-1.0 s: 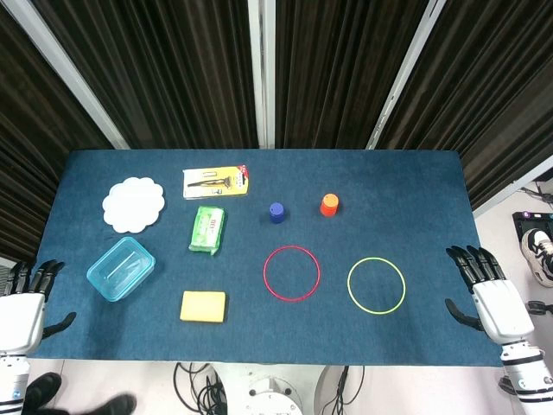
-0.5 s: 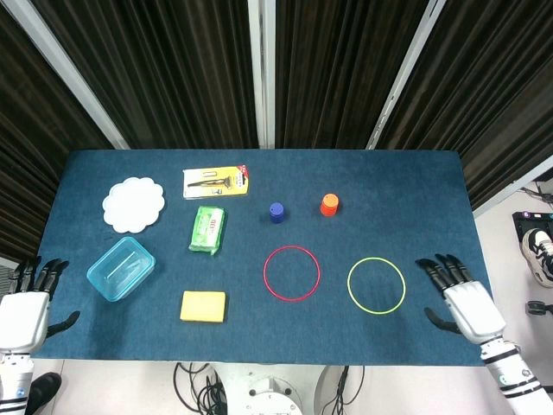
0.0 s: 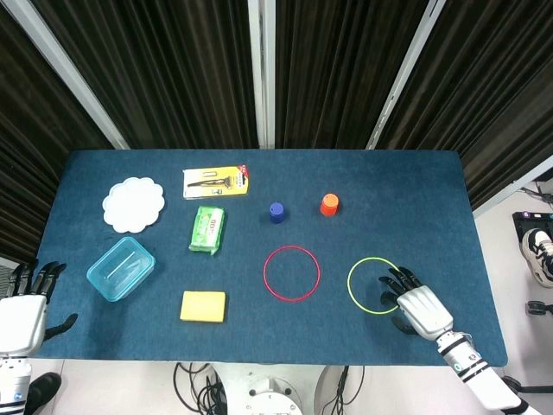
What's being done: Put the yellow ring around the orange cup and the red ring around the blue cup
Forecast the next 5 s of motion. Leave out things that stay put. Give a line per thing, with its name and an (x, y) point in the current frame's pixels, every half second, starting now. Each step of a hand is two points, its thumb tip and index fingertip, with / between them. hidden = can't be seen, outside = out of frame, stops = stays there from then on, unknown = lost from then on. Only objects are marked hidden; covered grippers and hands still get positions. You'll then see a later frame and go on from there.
yellow ring: (376, 285) (373, 287) (374, 282) (375, 252) (356, 214) (341, 203) (340, 207) stops
red ring: (291, 273) (291, 273) (291, 273) (291, 273) (291, 273) (291, 273) (291, 273) (291, 273) (292, 273) (296, 271) (303, 240)
right robot hand: (392, 319)/(383, 302) (389, 315)/(384, 306) (390, 305)/(387, 299) (387, 276)/(384, 271) (370, 239)/(366, 235) (356, 236)/(348, 224) (350, 266)/(334, 240) (331, 297)/(316, 285) (317, 290)/(310, 286) (316, 290)/(312, 285) (322, 261)/(317, 258)

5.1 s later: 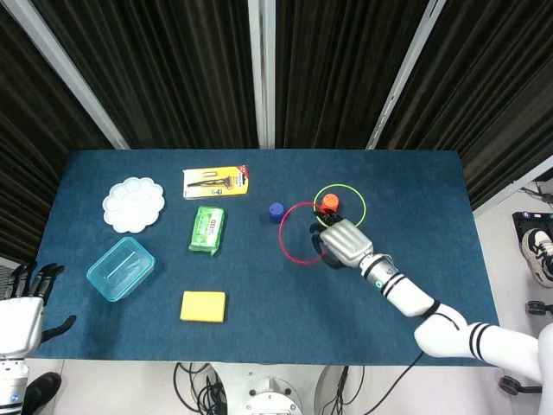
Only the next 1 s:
red ring: (304, 233) (291, 214) (291, 207)
right robot hand: (323, 254)/(319, 252) (309, 243)/(301, 230) (311, 245)/(295, 218)

